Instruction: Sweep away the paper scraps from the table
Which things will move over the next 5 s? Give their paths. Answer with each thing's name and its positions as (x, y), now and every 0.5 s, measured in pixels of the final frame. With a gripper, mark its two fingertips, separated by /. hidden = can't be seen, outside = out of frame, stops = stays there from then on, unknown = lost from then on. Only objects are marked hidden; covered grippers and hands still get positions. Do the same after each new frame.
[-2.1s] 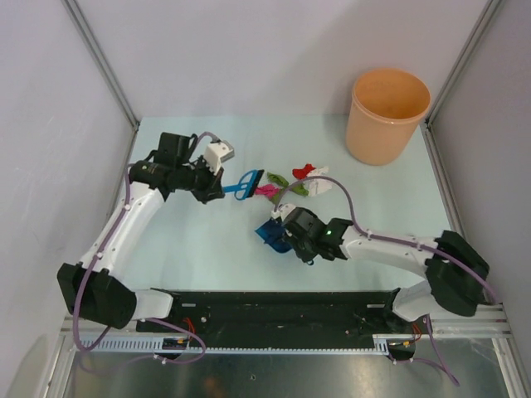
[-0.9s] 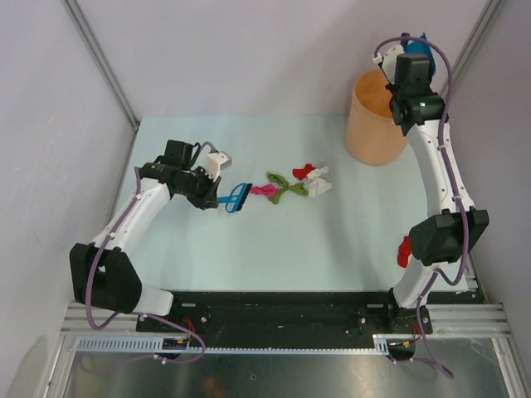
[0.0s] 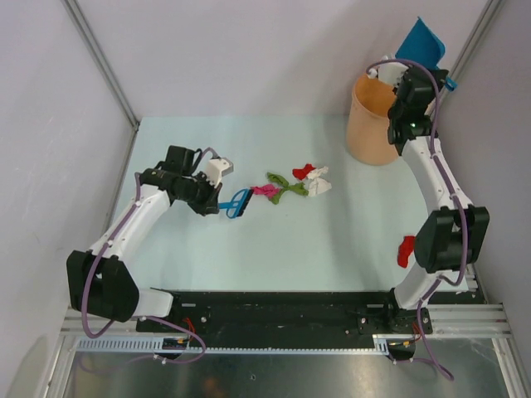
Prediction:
blue hand brush: (236, 204) (276, 172) hidden hidden (278, 212) hidden (266, 193) (279, 213) (275, 214) (256, 178) (235, 173)
blue dustpan: (423, 51) (423, 82) (404, 136) (380, 146) (335, 180) (309, 213) (301, 254) (300, 256) (293, 239) (290, 226) (312, 158)
pink paper scrap: (265, 191) (265, 191) (265, 191) (261, 190) (237, 191) hidden (227, 199) stops
small green paper scrap: (278, 179) (278, 179) (278, 179) (275, 179) (250, 187) hidden hidden hidden hidden (242, 193) (242, 193)
long green paper scrap: (289, 192) (289, 192) (289, 192) hidden hidden (252, 226) stops
red paper scrap: (304, 172) (304, 172) (304, 172) (294, 176) (246, 199) (248, 205) (248, 205) (248, 205) hidden (248, 205) (248, 205)
large white paper scrap: (319, 187) (319, 187) (319, 187) (310, 201) hidden (290, 225) (290, 225) (290, 232) (290, 238) (287, 224) (302, 166)
small white paper scrap: (318, 173) (318, 173) (318, 173) hidden hidden (260, 214) (260, 214) hidden hidden (260, 214) (260, 214)
robot's left gripper: (218, 210)/(218, 211) (259, 177)/(259, 178) (308, 154)/(308, 154) (292, 189)/(292, 190) (255, 216)/(255, 216) (236, 205)/(236, 206) (247, 201)/(247, 201) (265, 215)/(265, 216) (261, 217)/(261, 217) (236, 184)/(236, 185) (219, 185)/(219, 185)
robot's right gripper: (445, 74)/(446, 72) (422, 119)/(425, 119) (405, 167)/(408, 167) (386, 176)/(389, 175) (347, 205)/(349, 204) (325, 236)/(328, 235) (319, 272)/(322, 270) (320, 274)/(322, 273) (311, 257)/(314, 256) (308, 251)/(311, 249) (327, 181)/(330, 180)

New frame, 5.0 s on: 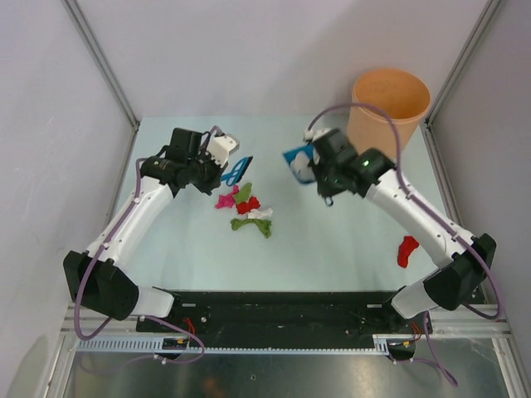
blue hand brush: (236, 172) (233, 182) (233, 184) (233, 186) (236, 188) (228, 207) (230, 213) (236, 217) (246, 221) (231, 211) (228, 208)
blue dustpan: (304, 166) (382, 81) (417, 67) (419, 58) (389, 42) (305, 169) (294, 226) (286, 254) (274, 246) (279, 236) (300, 192)
long green paper scrap: (252, 226) (252, 226) (252, 226) (252, 226) (252, 226) (252, 226) (255, 225) (257, 225) hidden hidden (298, 184)
small white paper scrap: (260, 214) (260, 214) (260, 214) (260, 214) (260, 214) (260, 214) (260, 213) (264, 211) (274, 206) (275, 206) hidden
robot's left gripper: (219, 184)/(219, 184) (215, 194)/(215, 194) (215, 196)/(216, 196) (215, 197)/(215, 197) (218, 198)/(218, 199) (213, 216)/(213, 216) (208, 227)/(209, 227) (227, 223)/(227, 223) (230, 226)/(230, 227) (209, 216)/(209, 216) (210, 215)/(210, 215)
robot's right gripper: (324, 190)/(326, 189) (391, 106)/(394, 105) (435, 91)/(437, 89) (444, 71)/(444, 69) (415, 72)/(418, 70) (329, 179)/(332, 178) (320, 268)/(322, 267) (309, 264)/(311, 262) (298, 256)/(300, 254) (302, 256)/(304, 254) (316, 217)/(318, 215)

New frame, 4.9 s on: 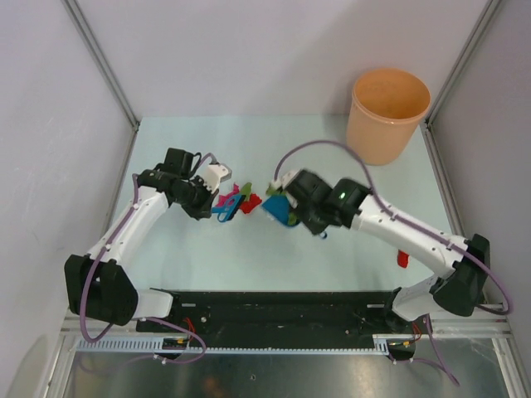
blue hand brush: (228, 208) (228, 208) (229, 211) (228, 212) (230, 207) (235, 196) (249, 187) (265, 198) (264, 210) (247, 203) (237, 206)
blue dustpan: (285, 211) (372, 107) (410, 78) (415, 55) (373, 75) (322, 156) (302, 228) (295, 246) (292, 237) (293, 224) (325, 175)
long green paper scrap: (283, 204) (362, 101) hidden hidden hidden hidden hidden hidden hidden hidden hidden
red paper scrap: (250, 203) (250, 203) (250, 203) (250, 203) (250, 203) (250, 203) (250, 203) (256, 210) (262, 219) stops
small white paper scrap: hidden (275, 208) (275, 208) (275, 208) (275, 208) (275, 208) (275, 208) (278, 216) (290, 224) (296, 219) (325, 174)
robot's left gripper: (210, 215)/(210, 215) (210, 215)/(210, 215) (210, 218)/(210, 218) (210, 220)/(210, 220) (212, 215)/(212, 215) (216, 205)/(216, 205) (232, 188)/(233, 188) (251, 200)/(251, 200) (248, 217)/(248, 218) (225, 203)/(225, 203) (218, 215)/(218, 215)
robot's right gripper: (313, 225)/(315, 223) (396, 127)/(399, 126) (443, 91)/(445, 89) (453, 73)/(454, 71) (393, 93)/(396, 91) (331, 192)/(333, 191) (321, 254)/(323, 253) (318, 260)/(320, 259) (312, 251)/(314, 250) (315, 244)/(317, 242) (329, 195)/(331, 194)

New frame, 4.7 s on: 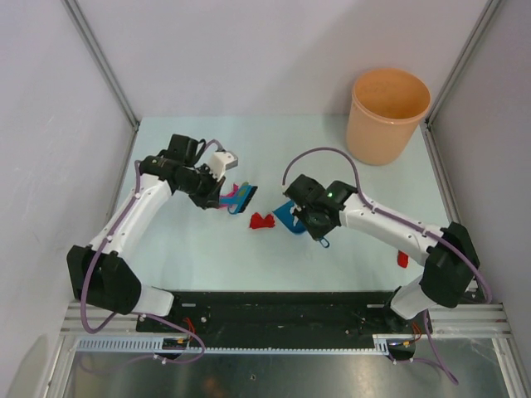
blue hand brush: (239, 199) (237, 210) (235, 218) (234, 217) (234, 216) (234, 215) (235, 212) (239, 210) (248, 212) (262, 222) (247, 208)
blue dustpan: (295, 218) (342, 151) (382, 95) (401, 71) (408, 53) (381, 64) (332, 134) (298, 223) (292, 256) (281, 243) (283, 231)
red paper scrap: (262, 221) (262, 221) (262, 221) (262, 221) (262, 221) (262, 221) (262, 221) (262, 221) (263, 221) (278, 230) (279, 221)
small white paper scrap: (297, 215) (340, 151) (373, 103) hidden hidden hidden hidden hidden hidden hidden hidden
robot's left gripper: (219, 205)/(220, 205) (216, 220)/(217, 221) (215, 223)/(215, 223) (214, 222)/(215, 222) (213, 222)/(213, 223) (213, 222)/(214, 222) (216, 217)/(217, 217) (218, 211)/(219, 211) (232, 215)/(232, 216) (246, 220)/(246, 220) (230, 212)/(230, 212)
robot's right gripper: (318, 235)/(320, 233) (341, 169)/(344, 168) (405, 116)/(408, 116) (434, 88)/(436, 85) (439, 69)/(440, 67) (399, 84)/(401, 82) (336, 171)/(339, 169) (314, 252)/(316, 251) (315, 269)/(317, 267) (304, 254)/(306, 253) (305, 244)/(307, 242)

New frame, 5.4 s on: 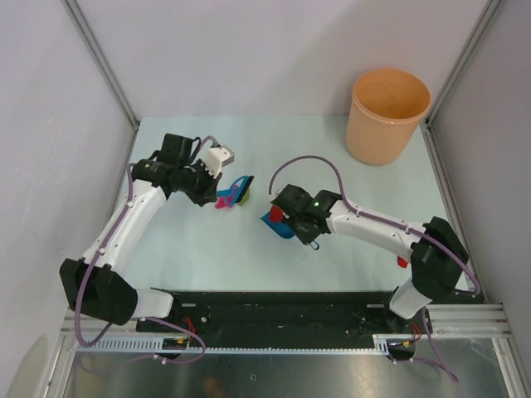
blue hand brush: (236, 191) (226, 200) (223, 200) (222, 200) (223, 199) (225, 191) (230, 168) (245, 192) (249, 208) (219, 196) (212, 182)
blue dustpan: (283, 224) (322, 144) (398, 72) (401, 72) (372, 63) (338, 90) (302, 191) (290, 222) (289, 235) (291, 246) (292, 250)
pink paper scrap: (227, 199) (227, 199) (227, 199) (227, 199) (227, 199) (227, 199) (227, 199) (233, 207) (247, 222) stops
small green paper scrap: (242, 193) (242, 193) (242, 193) (242, 193) (242, 193) (242, 193) (242, 193) (249, 207) (261, 232) stops
red paper scrap: (278, 214) (317, 140) (372, 81) hidden hidden hidden hidden hidden hidden hidden hidden
robot's left gripper: (216, 198)/(216, 199) (208, 209)/(209, 210) (205, 210)/(205, 210) (205, 210)/(205, 210) (205, 210)/(205, 210) (209, 205)/(209, 205) (217, 178)/(217, 178) (233, 196)/(233, 196) (237, 210)/(238, 211) (208, 204)/(208, 204) (188, 195)/(188, 195)
robot's right gripper: (307, 238)/(309, 236) (336, 173)/(338, 172) (407, 101)/(409, 100) (419, 96)/(420, 94) (429, 80)/(430, 78) (342, 115)/(344, 113) (322, 207)/(324, 206) (313, 236)/(314, 235) (314, 252)/(316, 250) (316, 260)/(318, 258) (316, 259)/(318, 258)

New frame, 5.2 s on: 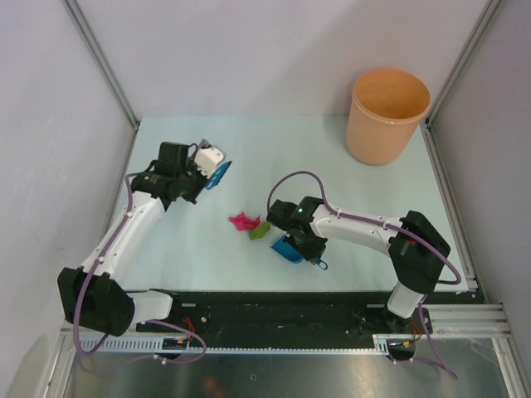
blue hand brush: (216, 176) (246, 205) (252, 226) (249, 220) (233, 187) (222, 183) (217, 197) (215, 201) (216, 203) stops
blue dustpan: (291, 250) (286, 258) (275, 252) (271, 245) (269, 240) (274, 221) (304, 162) (377, 94) (425, 61) (412, 54) (399, 48)
pink paper scrap: (244, 221) (244, 221) (253, 232) (256, 240) (253, 235) (257, 215) (292, 154) (359, 93) (402, 69) hidden hidden
small green paper scrap: (260, 230) (260, 230) (265, 239) (270, 249) (269, 246) (274, 228) (305, 171) hidden hidden hidden hidden
robot's left gripper: (200, 189)/(200, 190) (227, 213)/(228, 213) (236, 225)/(237, 225) (234, 226)/(235, 226) (227, 205)/(228, 205) (204, 197)/(204, 197) (202, 208)/(202, 208) (199, 213)/(199, 213) stops
robot's right gripper: (316, 260)/(317, 258) (312, 267)/(313, 265) (301, 265)/(302, 263) (288, 256)/(290, 254) (287, 252)/(288, 250) (293, 245)/(295, 243) (316, 186)/(318, 185) (389, 114)/(392, 113) (442, 92)/(444, 91) (442, 81)/(442, 79) (430, 71)/(432, 69)

